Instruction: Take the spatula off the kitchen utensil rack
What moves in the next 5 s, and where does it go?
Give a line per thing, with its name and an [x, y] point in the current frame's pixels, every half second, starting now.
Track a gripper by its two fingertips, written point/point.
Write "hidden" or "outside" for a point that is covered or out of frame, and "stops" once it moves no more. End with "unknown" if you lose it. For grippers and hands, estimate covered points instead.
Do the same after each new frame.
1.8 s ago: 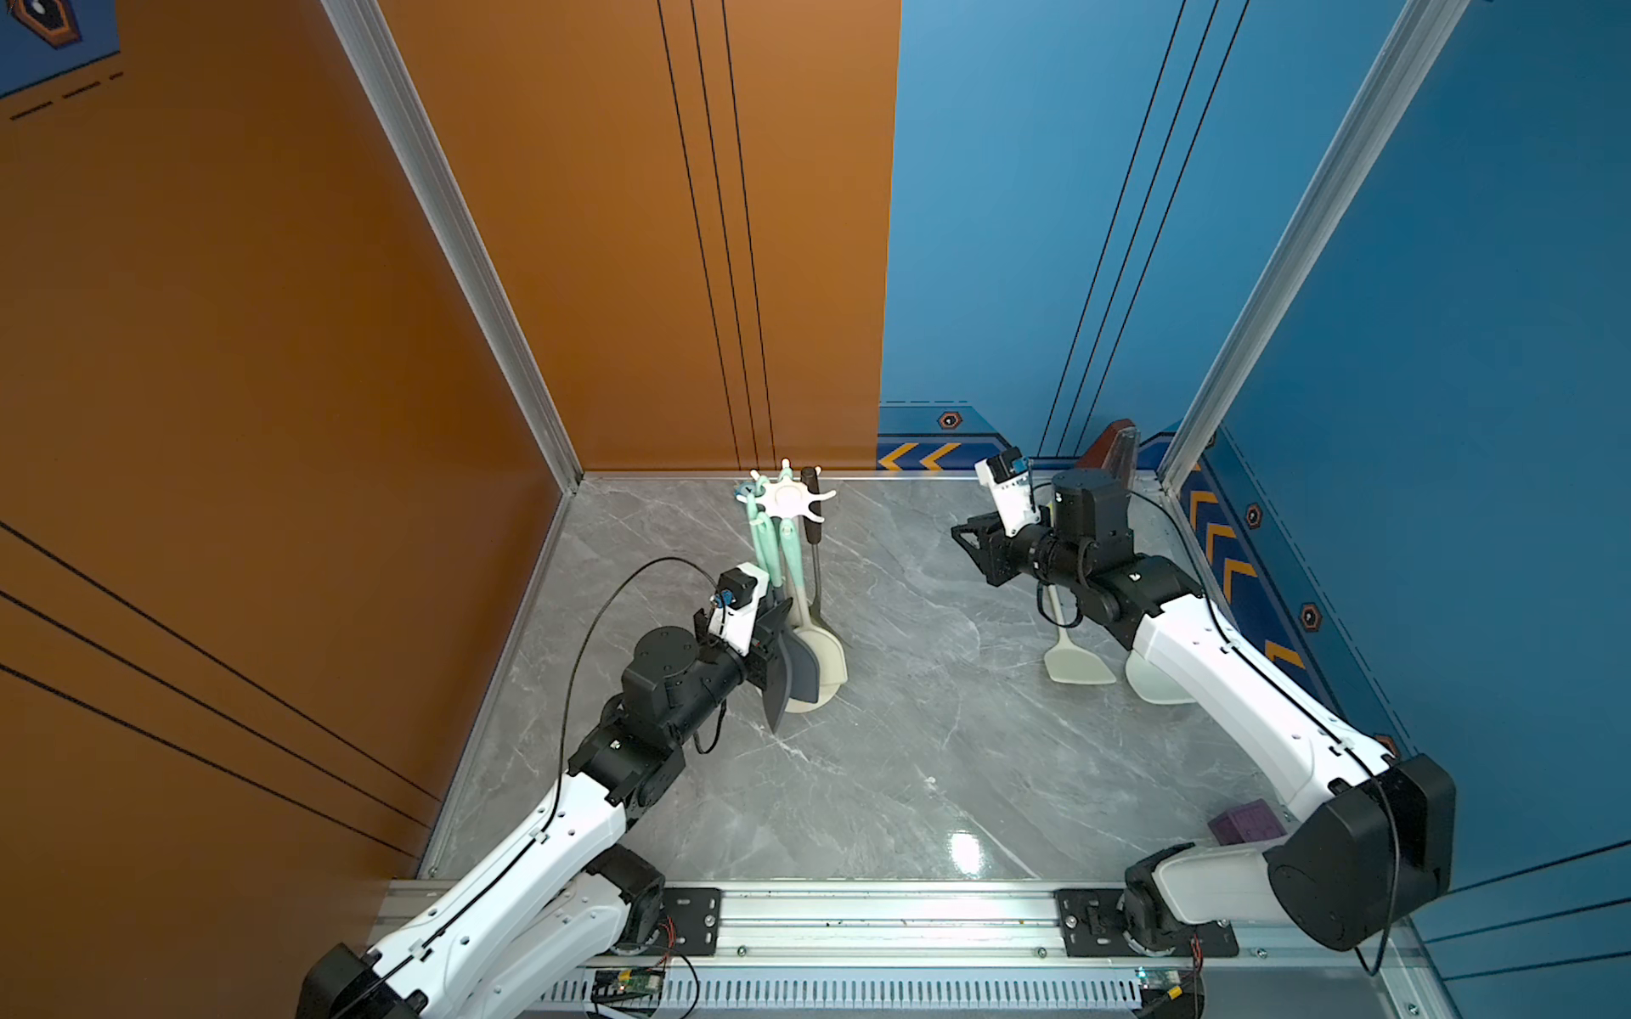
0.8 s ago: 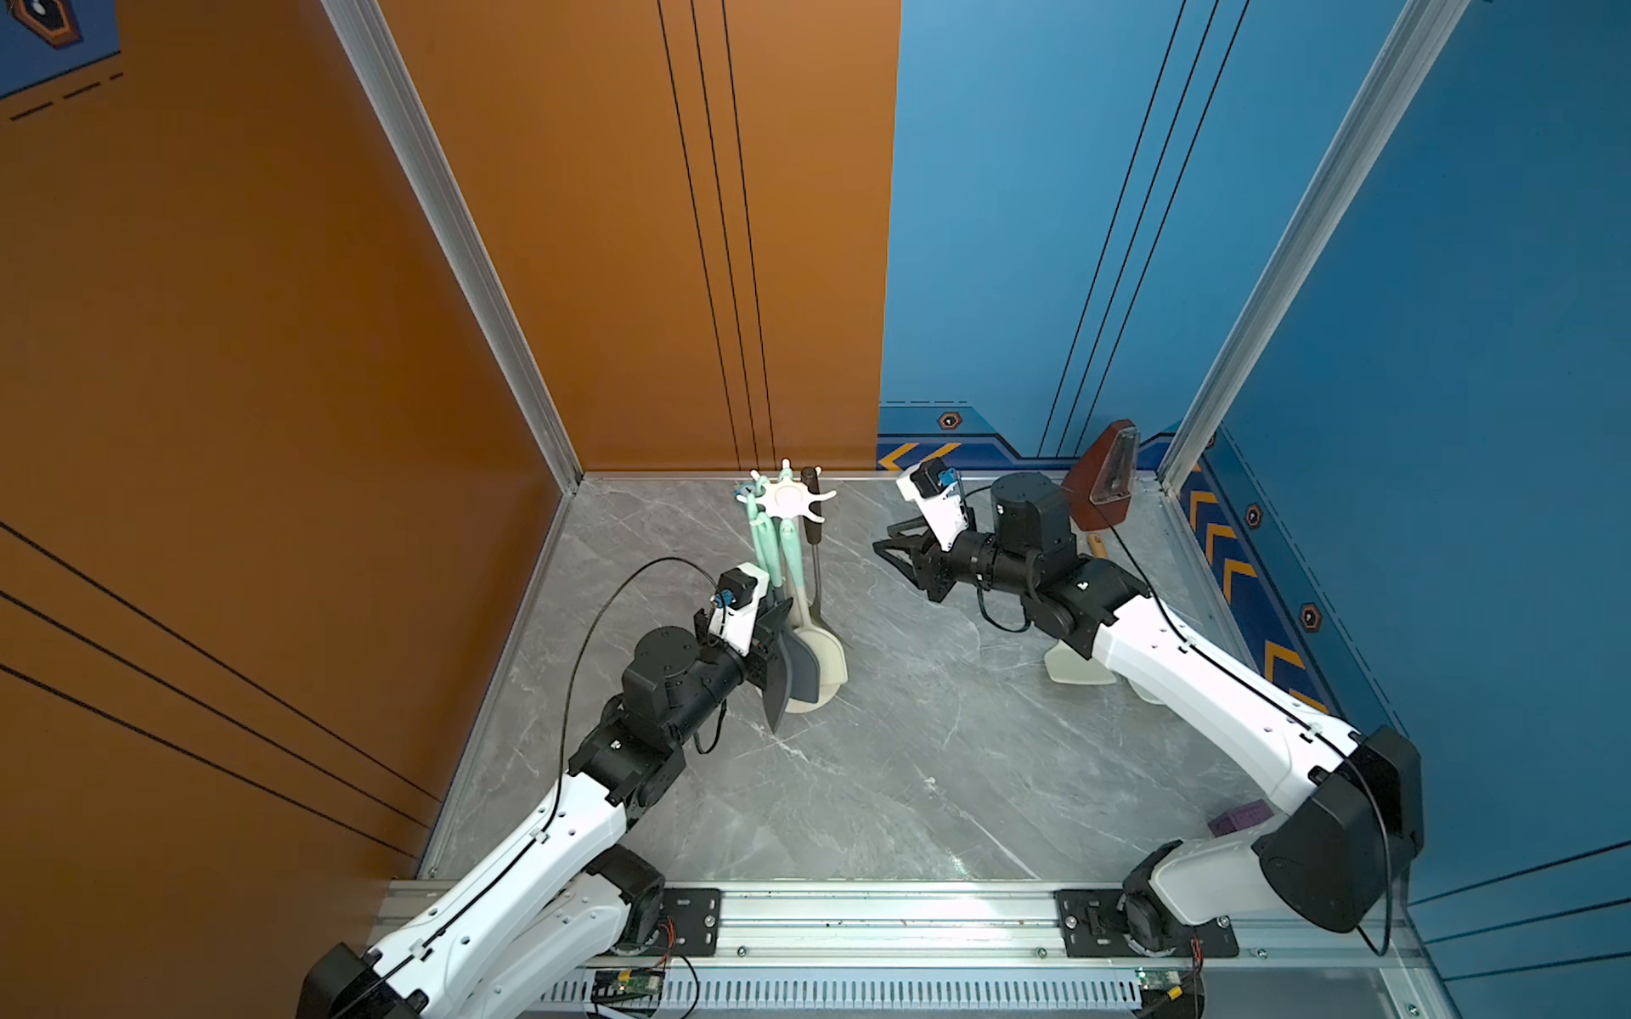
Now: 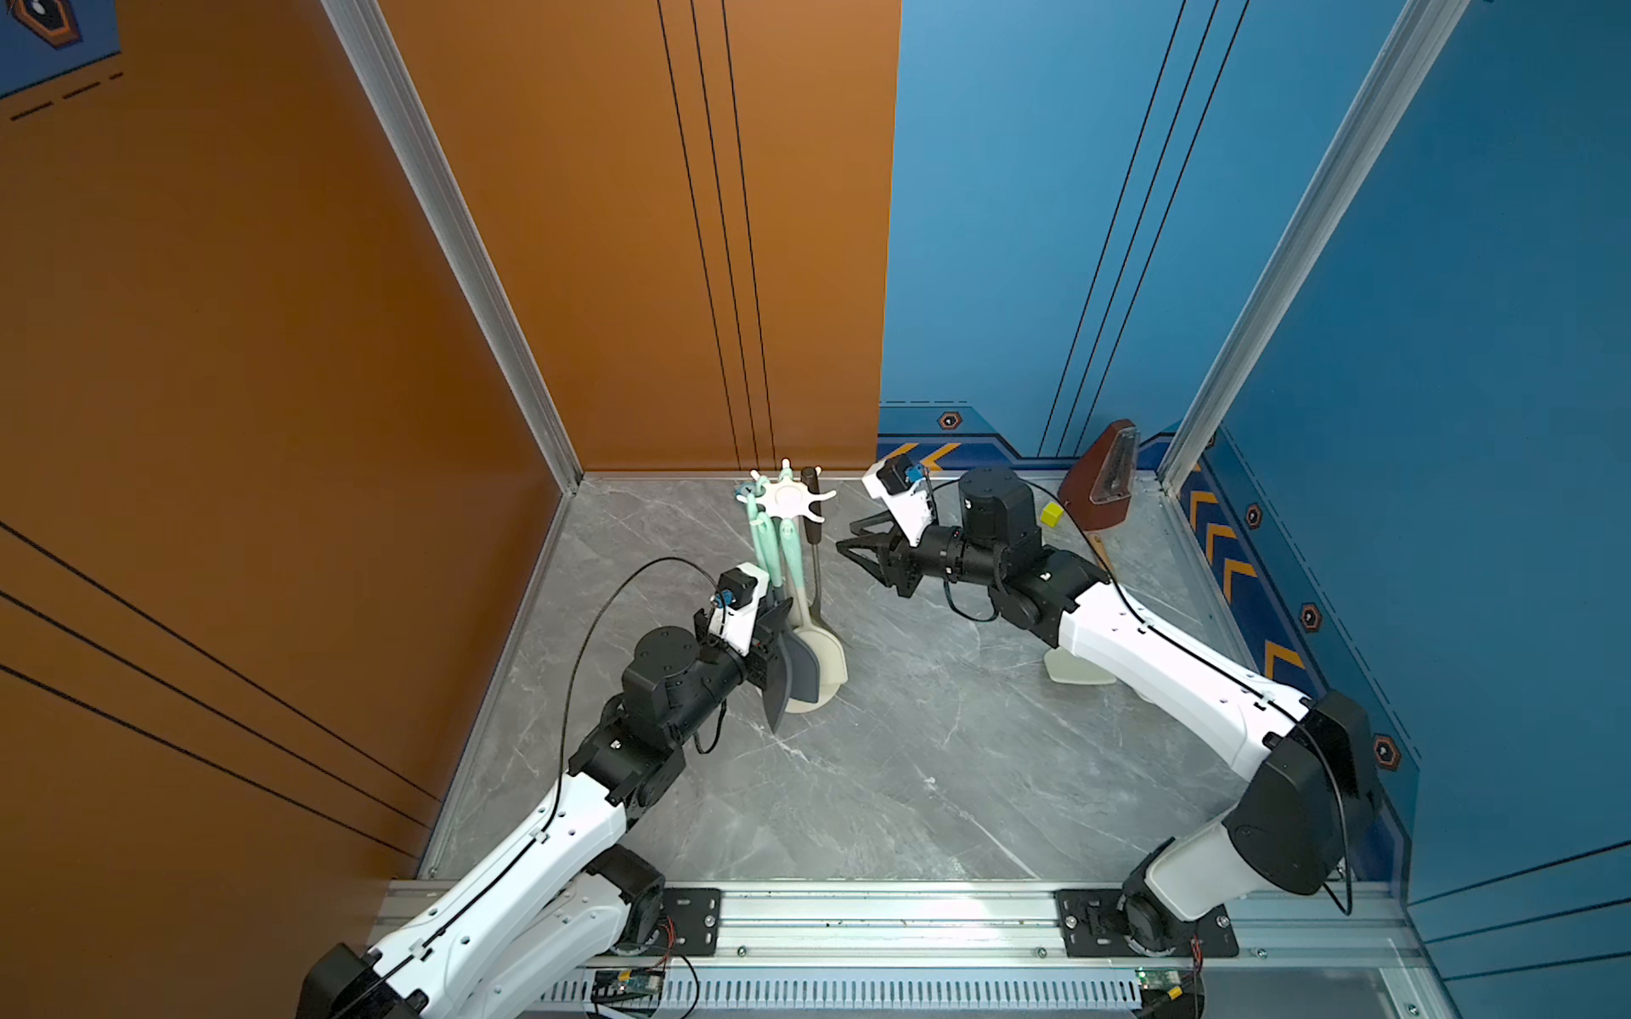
steel spatula with dark handle: [815, 560] [815, 560] [815, 560] [818, 560] [818, 552] [820, 550] [845, 544] [875, 530] [911, 519] [952, 515] [976, 534]
robot's right gripper: [838, 546]/[851, 529] [828, 541]/[841, 523] [811, 540]/[824, 521] [802, 540]/[815, 521] [798, 532]/[807, 519] [801, 527]/[808, 517] [828, 521]/[837, 512] [852, 509]/[863, 501] [896, 475]/[910, 471] [940, 466]/[955, 464] [970, 486]/[984, 485]

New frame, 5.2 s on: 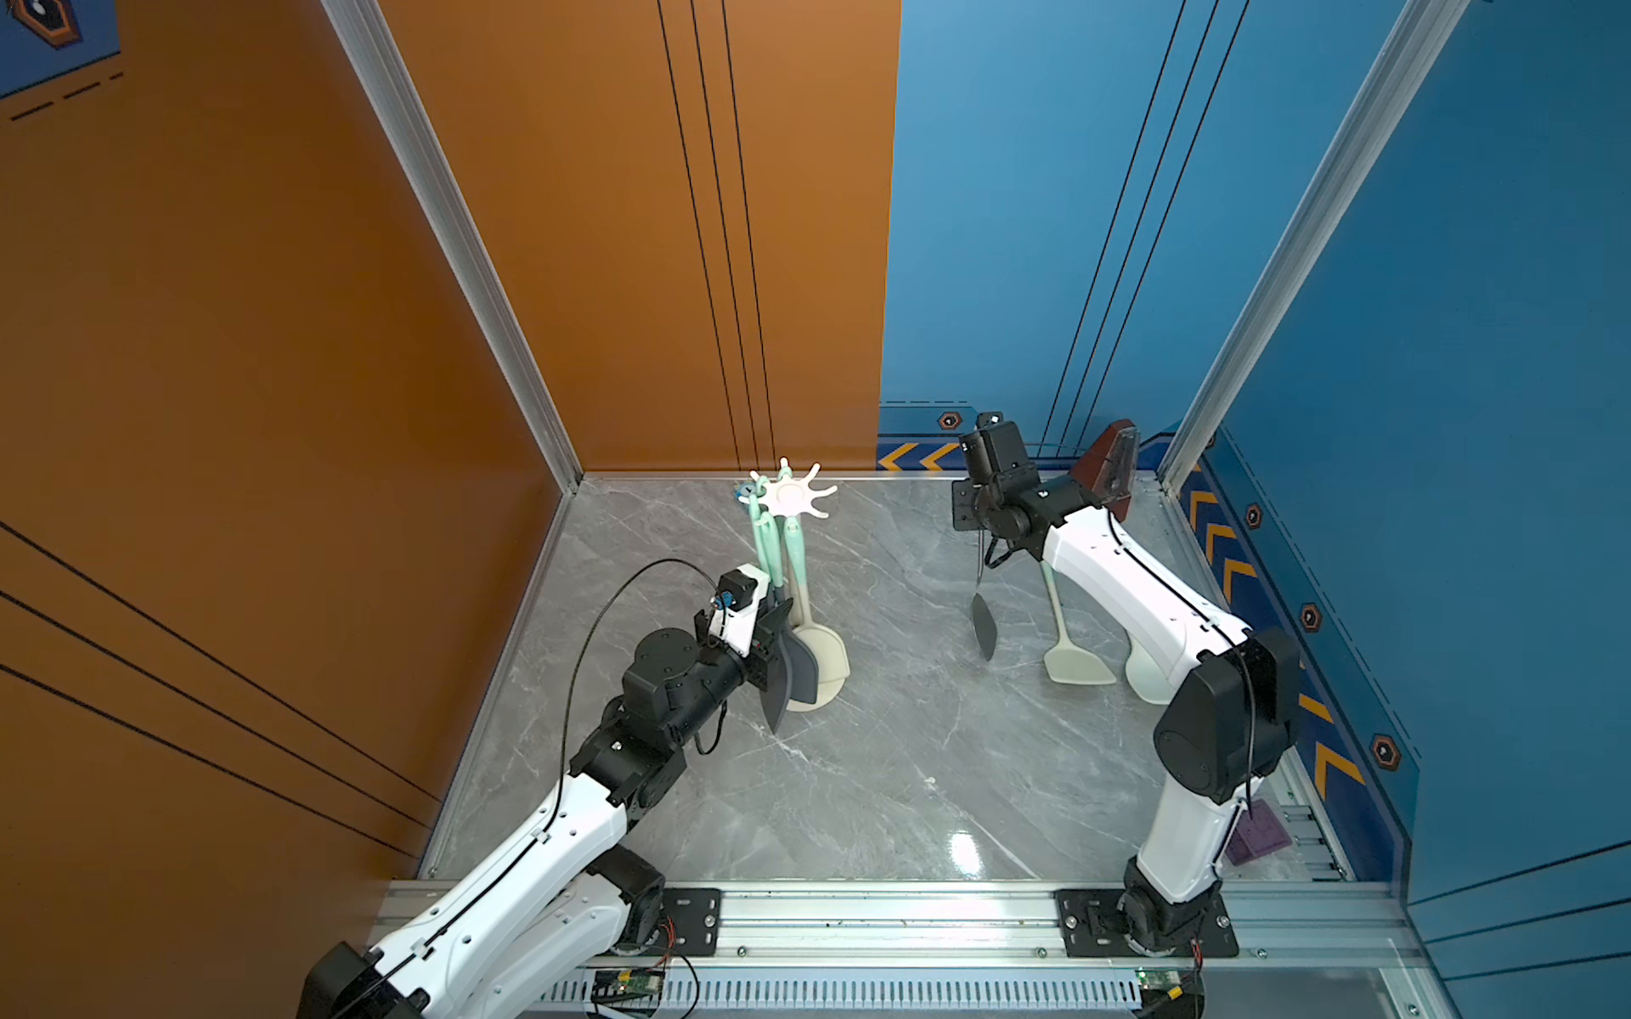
steel spatula with dark handle: [981, 548] [984, 573] [984, 588] [988, 593] [989, 596] [994, 599] [994, 600] [980, 608] [1002, 610] stops
robot's right gripper: [974, 497]/[987, 496] [970, 511]/[982, 511] [973, 536]/[984, 536] [981, 538]/[992, 539] [983, 549]/[994, 550] [990, 550]/[1001, 551] [988, 559]/[998, 560] stops

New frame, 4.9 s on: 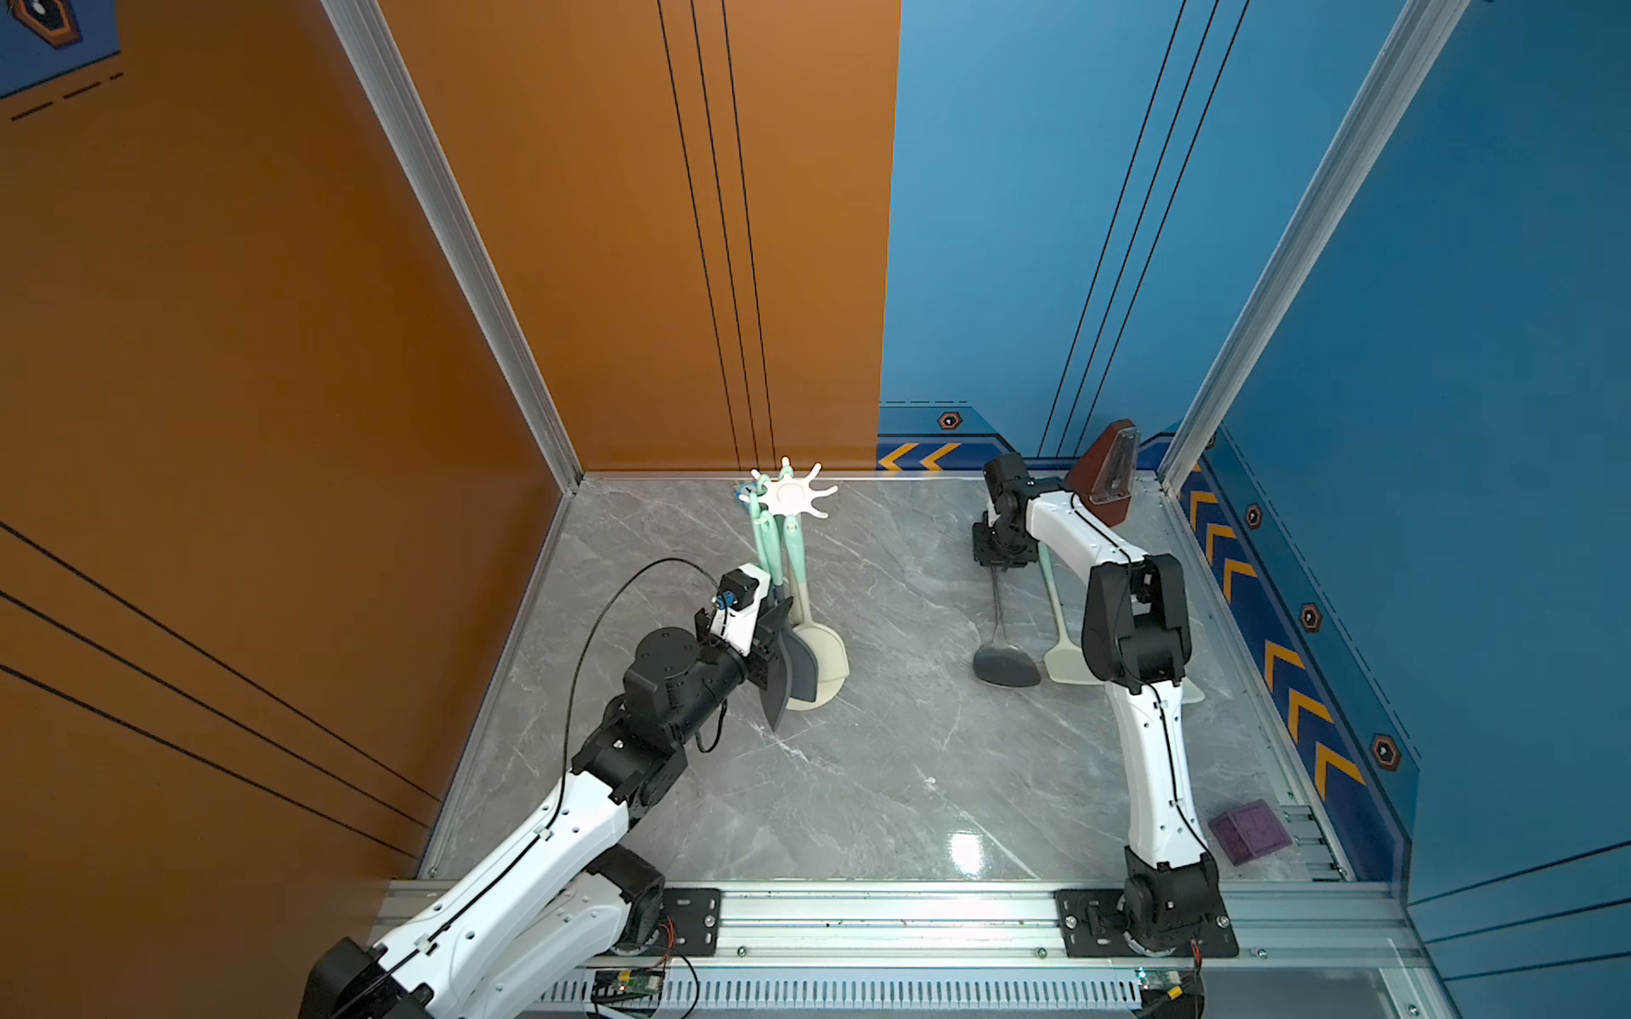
robot's right gripper: [984, 561]/[1001, 561] [985, 525]/[1006, 525] [953, 544]/[975, 539] [914, 572]/[934, 557] [878, 592]/[900, 574] [829, 597]/[851, 578] [813, 586]/[834, 567] [798, 580]/[819, 561] [786, 589]/[804, 570] stops

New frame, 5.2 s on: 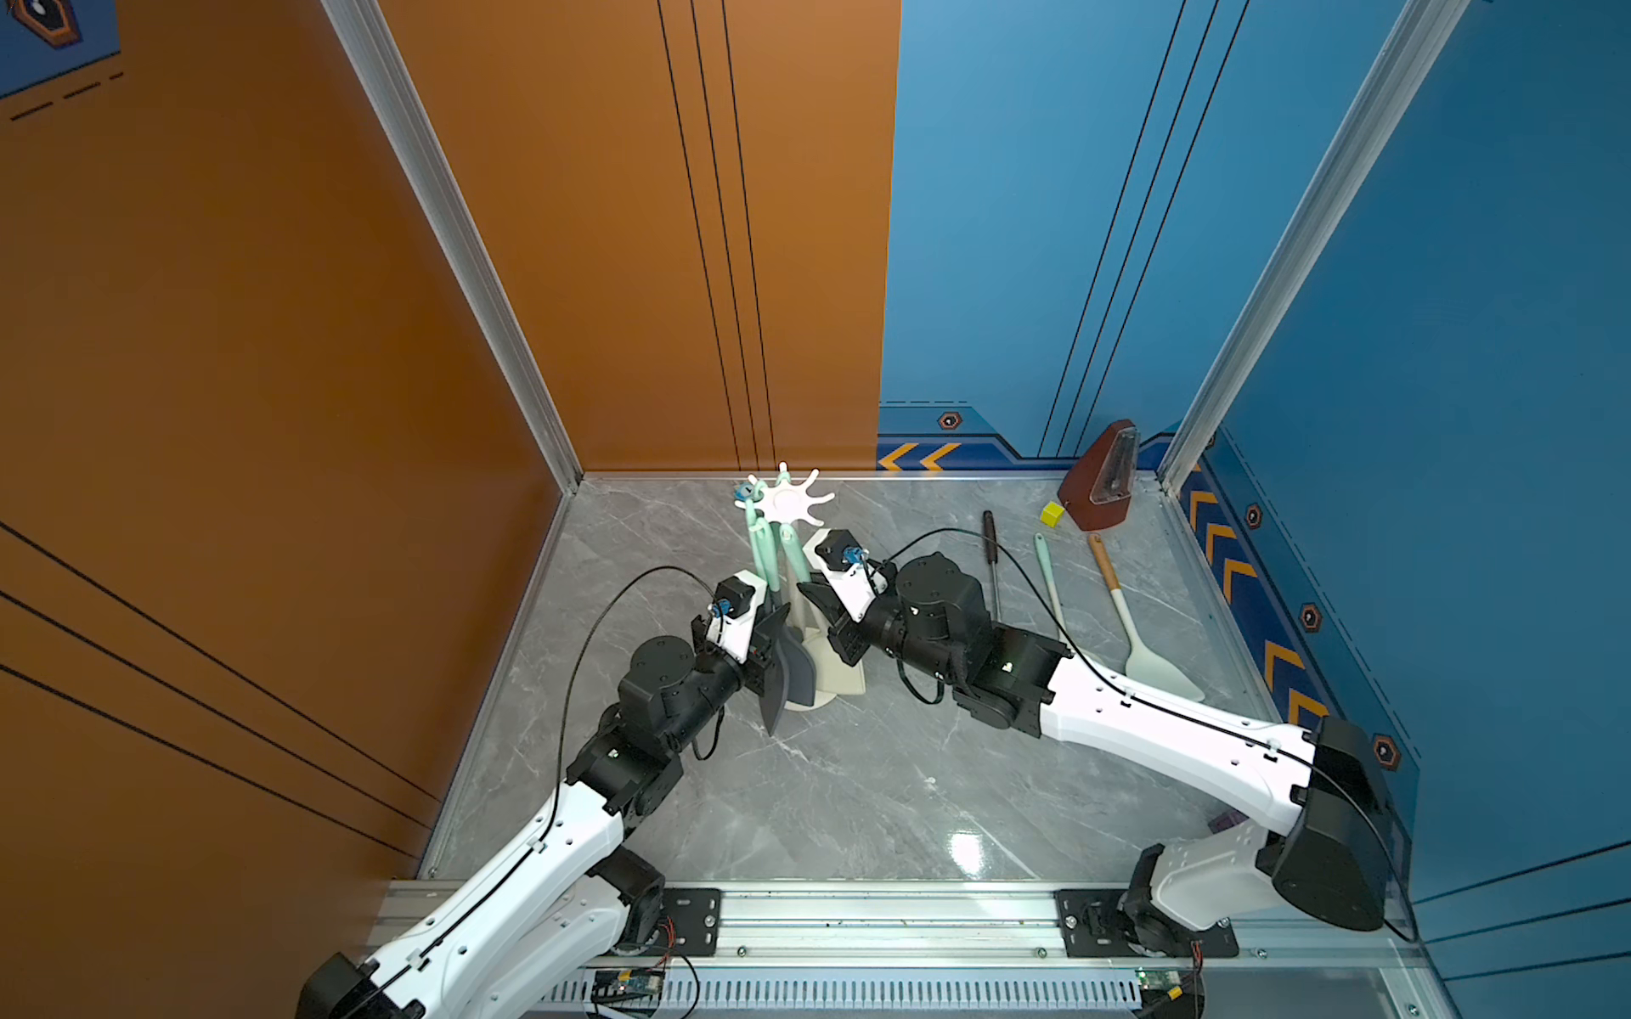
cream spatula with mint handle: [818, 622] [852, 639] [850, 650] [846, 658] [842, 664] [825, 659] [874, 631] [924, 607] [935, 592] [922, 579] [916, 584]
robot's right gripper: [800, 585]/[806, 579] [824, 589]/[828, 583] [816, 598]/[820, 592] [816, 605]/[819, 599] [818, 611]/[820, 605] [802, 615]/[805, 609] [866, 573]/[869, 567] [921, 549]/[926, 545] [937, 538]/[942, 535] [913, 517]/[917, 516] [908, 525]/[912, 524]

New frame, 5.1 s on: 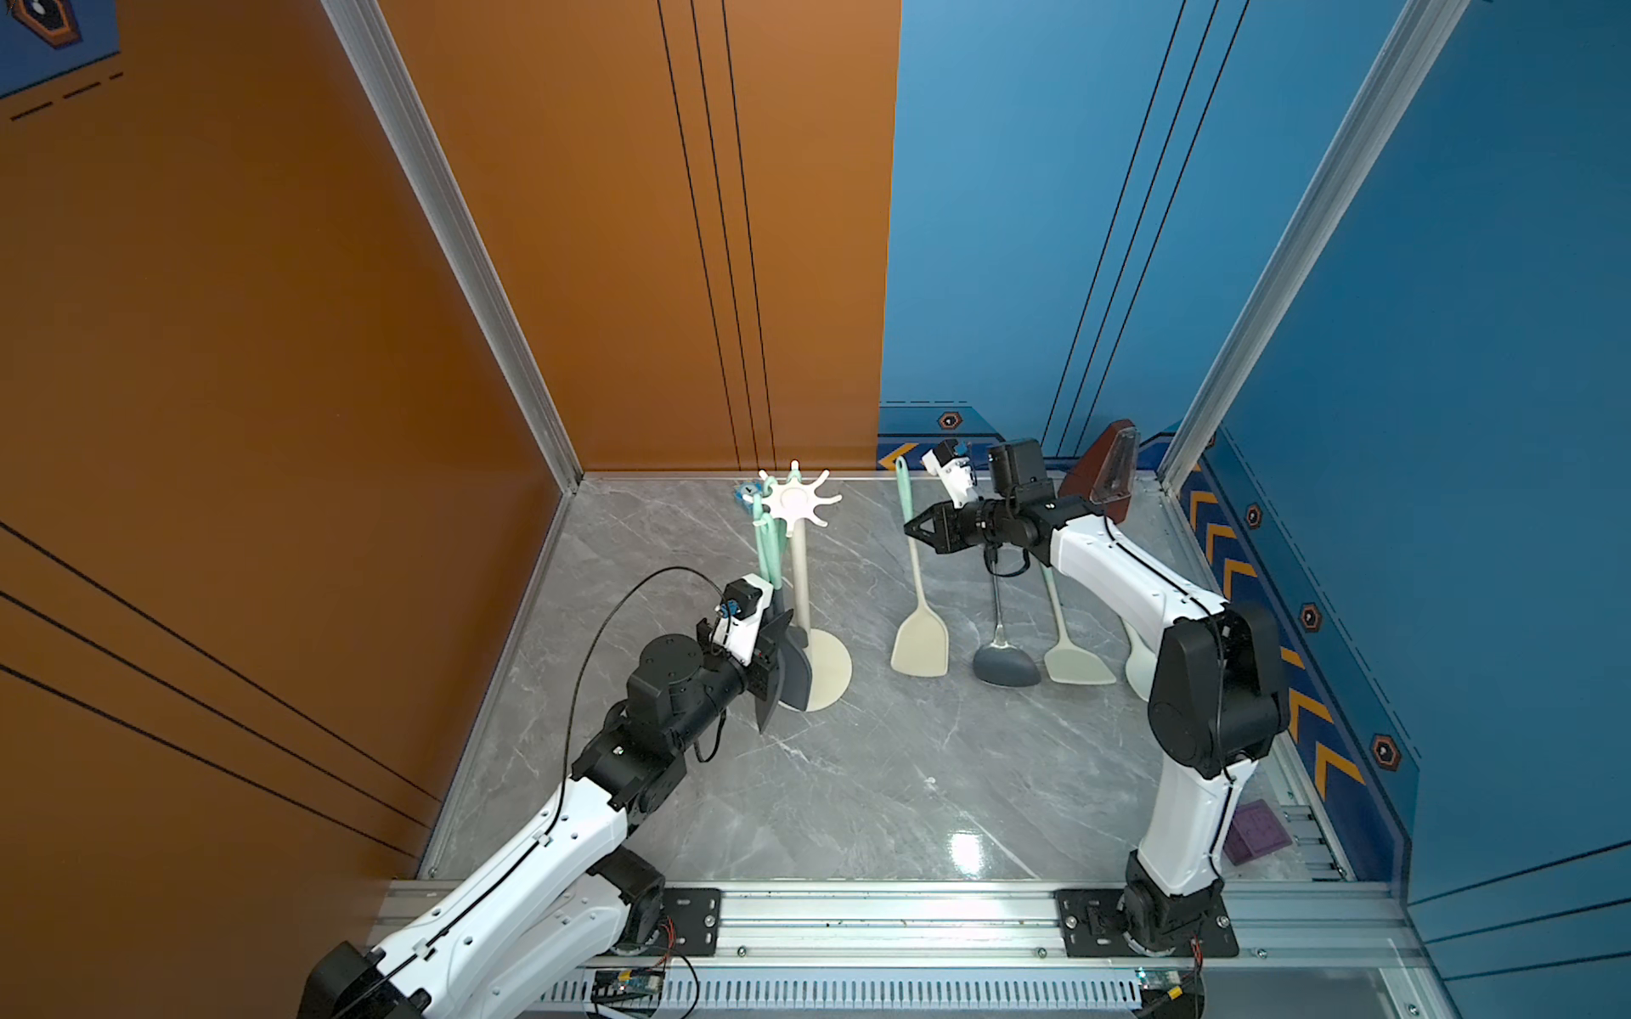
cream spatula with mint handle: [915, 586] [912, 594] [919, 599] [927, 606] [941, 610] [958, 614] [951, 615] stops
robot's right gripper: [907, 528]/[911, 527] [906, 540]/[910, 540] [914, 547]/[918, 547] [924, 557]/[929, 558] [932, 571]/[936, 572] [936, 571]/[948, 574] [932, 578]/[935, 578] [925, 580]/[945, 584] [930, 539]/[952, 543] [916, 569]/[938, 568] [877, 579]/[897, 571]

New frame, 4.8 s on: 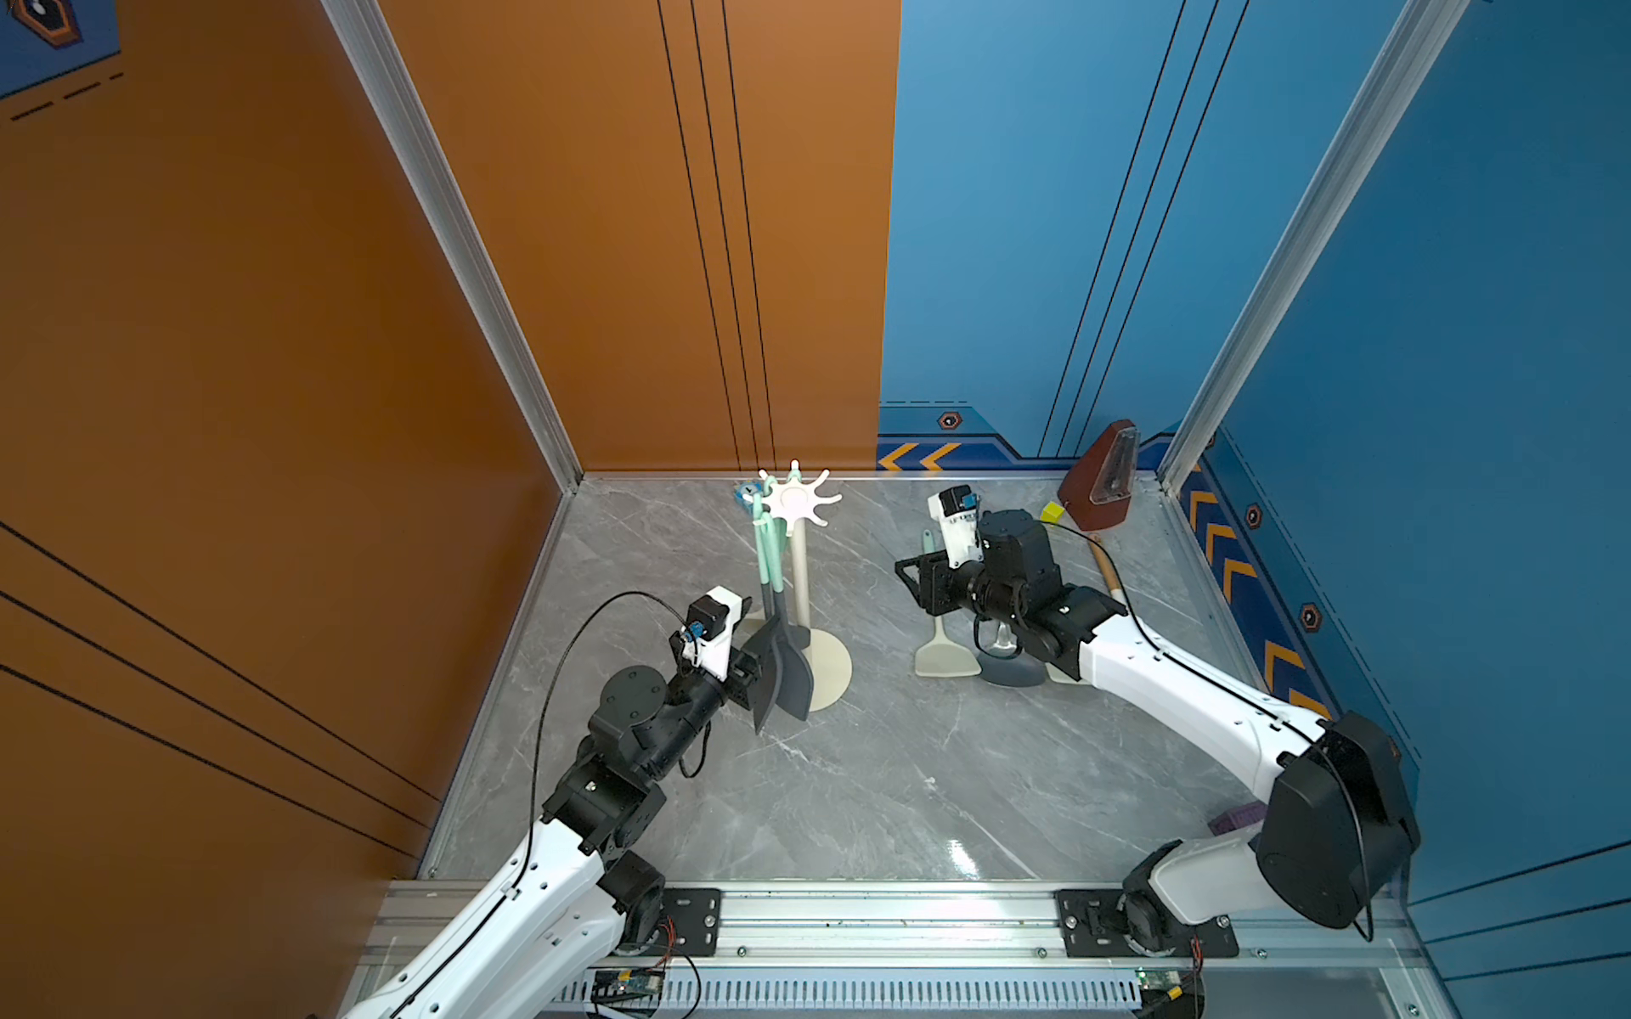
grey utensil with mint handle: [767, 627] [763, 620] [760, 616] [761, 617] [760, 616] [755, 611] [742, 601] [716, 596] stops
grey spatula with mint handle: [785, 632] [781, 625] [778, 617] [777, 615] [777, 615] [777, 612] [777, 624] [772, 614] [742, 629] stops
robot's left gripper: [752, 601]/[778, 615] [772, 602]/[783, 608] [767, 600]/[775, 604] [764, 598]/[777, 605] [754, 590]/[772, 599] [760, 586]/[766, 589] [745, 588]/[751, 591] [714, 596]/[721, 598] [721, 595]/[727, 597] [722, 594]/[728, 596] [700, 592]/[706, 594]
robot's right gripper: [896, 567]/[918, 561] [860, 590]/[879, 579] [835, 604]/[856, 585] [810, 586]/[833, 559] [790, 578]/[808, 554] [786, 578]/[798, 561] [785, 576]/[796, 561] [789, 572]/[797, 560] [783, 580]/[800, 559] [817, 597]/[835, 575] [812, 600]/[830, 575]

